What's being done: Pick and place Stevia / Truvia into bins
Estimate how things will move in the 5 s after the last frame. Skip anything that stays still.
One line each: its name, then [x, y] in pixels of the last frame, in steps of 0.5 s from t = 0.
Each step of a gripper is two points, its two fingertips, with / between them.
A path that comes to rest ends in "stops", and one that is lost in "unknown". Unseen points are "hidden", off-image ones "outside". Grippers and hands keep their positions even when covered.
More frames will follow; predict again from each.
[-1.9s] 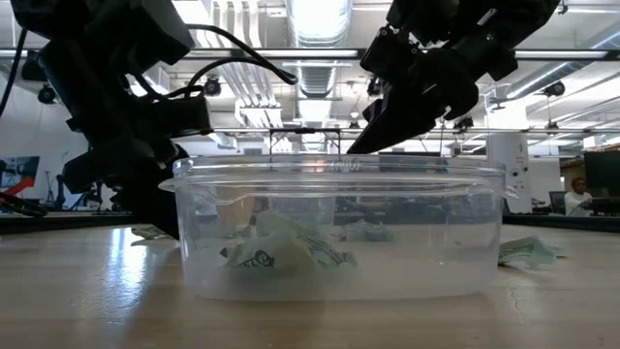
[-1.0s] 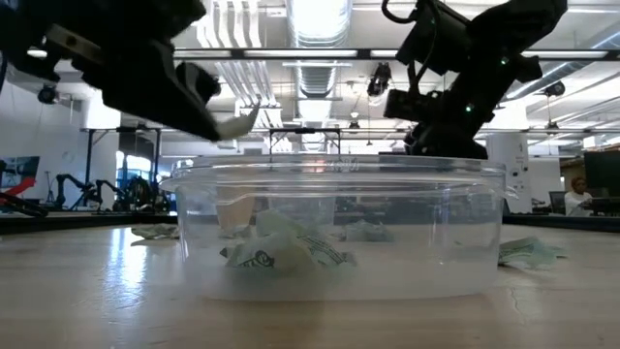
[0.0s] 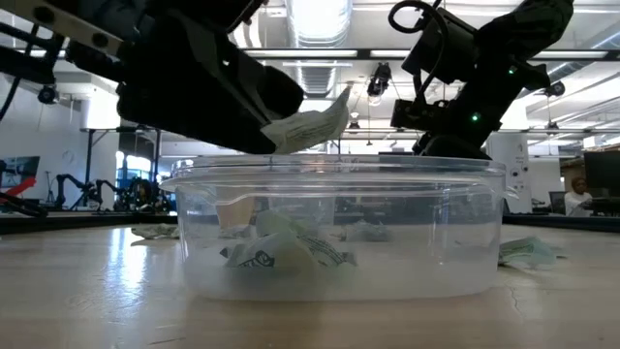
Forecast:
green sweetener packet: [304, 125] [339, 205] [360, 256] stops
pale sweetener packet: [368, 232] [368, 232] [368, 232] [368, 232] [368, 232] [368, 232] [367, 232] [368, 219] [350, 174] [317, 145] [313, 163]
robot's left gripper: [275, 148]/[275, 148] [298, 155]/[274, 147] [262, 128]/[240, 118] [233, 121]/[215, 112] [227, 122]/[210, 113] [227, 123]/[210, 114] [224, 127]/[207, 119] [224, 128]/[206, 120] [221, 132]/[204, 124] [210, 149]/[192, 144] [198, 168]/[184, 168]
robot's right gripper: [405, 212]/[405, 210] [406, 214]/[405, 212] [425, 194]/[421, 194] [392, 204]/[387, 205] [390, 214]/[381, 217] [383, 226]/[373, 228] [379, 231]/[376, 231] [378, 230]/[378, 230] [342, 157]/[342, 157] [326, 140]/[326, 140] [317, 139]/[317, 139]

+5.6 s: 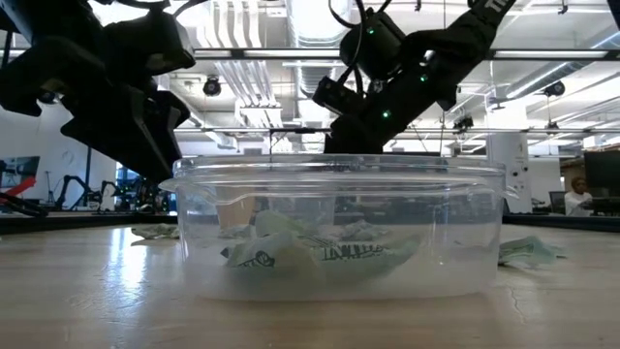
pale sweetener packet: [308, 184] [308, 195] [308, 205] [308, 211] stops
pale sweetener packet: [157, 232] [157, 232] [157, 232] [157, 232] [157, 232] [157, 232] [157, 232] [160, 232] [168, 223] [210, 169] [256, 170]
robot's left gripper: [183, 178]/[169, 179] [183, 178]/[169, 179] [183, 178]/[169, 179] [151, 190]/[148, 199] [139, 209]/[138, 218] [150, 209]/[149, 215] [152, 218]/[151, 221] [157, 235]/[156, 238] [164, 222]/[164, 222] [209, 170]/[209, 170] [270, 121]/[270, 121]
robot's right gripper: [303, 185]/[303, 185] [313, 189]/[314, 189] [312, 190]/[314, 187] [310, 168]/[310, 166] [331, 161]/[328, 159] [350, 147]/[346, 147] [372, 165]/[367, 165] [375, 155]/[371, 154] [374, 156]/[371, 155] [390, 181]/[386, 180] [405, 204]/[402, 202]

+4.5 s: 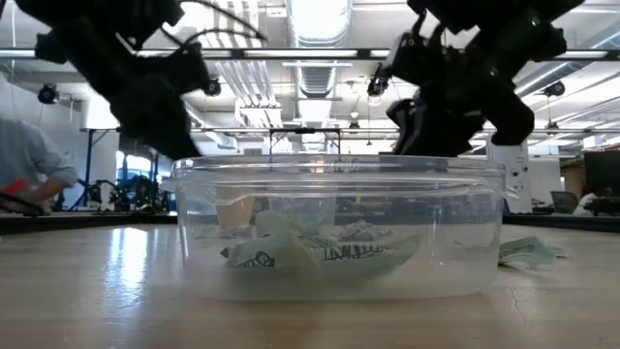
pale sweetener packet: [210, 169] [256, 170] [301, 172] [304, 199] [304, 209] stops
pale sweetener packet: [362, 231] [362, 231] [362, 231] [362, 231] [362, 231] [362, 231] [362, 231] [363, 231] [370, 229] [367, 213] [345, 175]
robot's left gripper: [209, 170]/[209, 170] [270, 121]/[270, 121] [298, 165]/[298, 165] [296, 160]/[301, 163] [291, 129]/[295, 129] [270, 113]/[269, 111] [270, 111]/[269, 110] [270, 111]/[269, 110] [270, 112]/[269, 110] [264, 121]/[262, 120] [239, 135]/[237, 137]
robot's right gripper: [390, 181]/[386, 180] [405, 204]/[402, 202] [406, 204]/[404, 203] [407, 205]/[404, 204] [391, 196]/[389, 193] [375, 194]/[376, 192] [376, 228]/[376, 223] [376, 228]/[377, 225] [385, 234]/[385, 234] [384, 216]/[384, 216] [360, 168]/[360, 168]

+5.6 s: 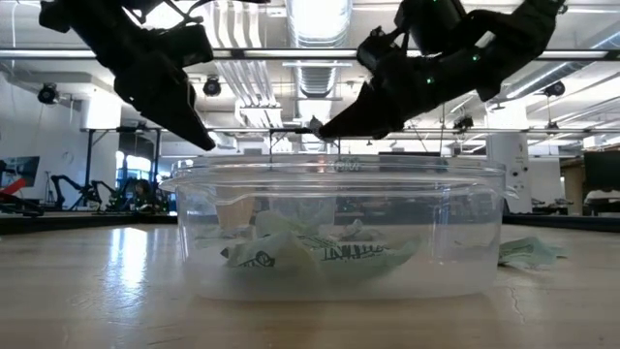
pale sweetener packet: [319, 130] [307, 154] [306, 190] [306, 204] stops
green sweetener packet: [210, 234] [210, 234] [210, 234] [210, 234] [210, 234] [210, 234] [210, 234] [210, 234] [210, 214] [219, 118] [242, 37]
robot's left gripper: [211, 143]/[209, 144] [210, 143]/[208, 144] [210, 143]/[208, 144] [208, 146]/[206, 147] [191, 182]/[185, 186] [197, 202]/[194, 204] [206, 225]/[202, 227] [204, 233]/[201, 234] [201, 229]/[201, 229] [224, 150]/[224, 150] [245, 9]/[245, 9]
robot's right gripper: [321, 135]/[321, 135] [308, 160]/[308, 160] [309, 162]/[309, 163] [308, 158]/[309, 160] [329, 102]/[326, 105] [341, 74]/[338, 77] [347, 92]/[344, 94] [352, 101]/[350, 104] [365, 119]/[362, 122] [398, 172]/[397, 173] [426, 212]/[425, 212]

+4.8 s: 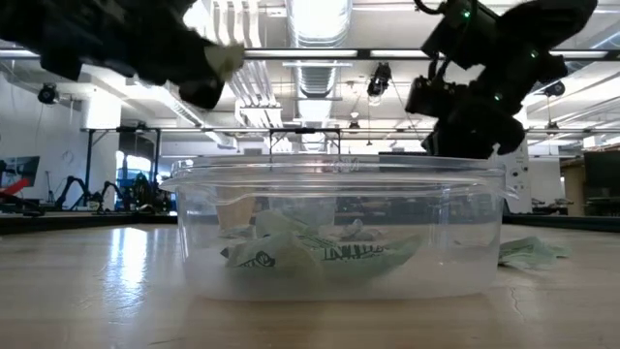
green sweetener packet: [224, 60] [269, 2] [288, 99] [293, 207] [294, 231] stops
pale sweetener packet: [368, 235] [368, 235] [368, 235] [368, 235] [368, 235] [368, 235] [368, 235] [368, 235] [371, 235] [369, 217] [353, 172]
robot's left gripper: [240, 60]/[240, 60] outside [314, 106]/[314, 105] [305, 146]/[297, 142] [271, 142]/[247, 133] [244, 107]/[229, 101] [231, 121]/[216, 117] [210, 127]/[196, 123] stops
robot's right gripper: [418, 198]/[417, 198] [427, 217]/[426, 217] [420, 190]/[418, 190] [416, 151]/[414, 153] [469, 169]/[462, 172] [445, 168]/[439, 169] [396, 185]/[387, 183] [369, 229]/[364, 225] [386, 239]/[382, 237] [388, 235]/[388, 235] [362, 180]/[362, 180]

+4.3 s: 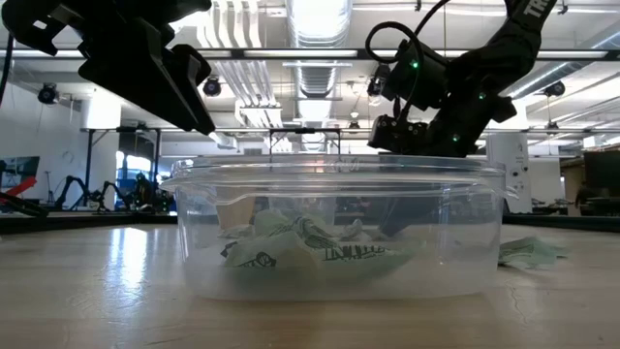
pale sweetener packet: [376, 235] [360, 190] [330, 141] [305, 162] [305, 201] stops
green sweetener packet: [238, 233] [238, 233] [238, 233] [238, 233] [238, 233] [238, 233] [238, 233] [237, 233] [235, 233] [233, 233] [225, 200]
robot's left gripper: [209, 128]/[194, 124] [206, 130]/[191, 127] [207, 130]/[193, 127] [205, 133]/[190, 130] [204, 134]/[189, 131] [199, 166]/[192, 174] [210, 193]/[206, 201] [231, 205]/[225, 209] [228, 232]/[222, 238] [225, 233]/[225, 233] [226, 202]/[226, 202]
robot's right gripper: [387, 240]/[385, 239] [382, 206]/[382, 206] [331, 143]/[331, 143] [308, 160]/[308, 160] [306, 155]/[306, 156] [329, 126]/[325, 127] [353, 106]/[348, 108] [374, 122]/[367, 126] [374, 124]/[368, 127] [383, 131]/[377, 134] [406, 156]/[400, 158]

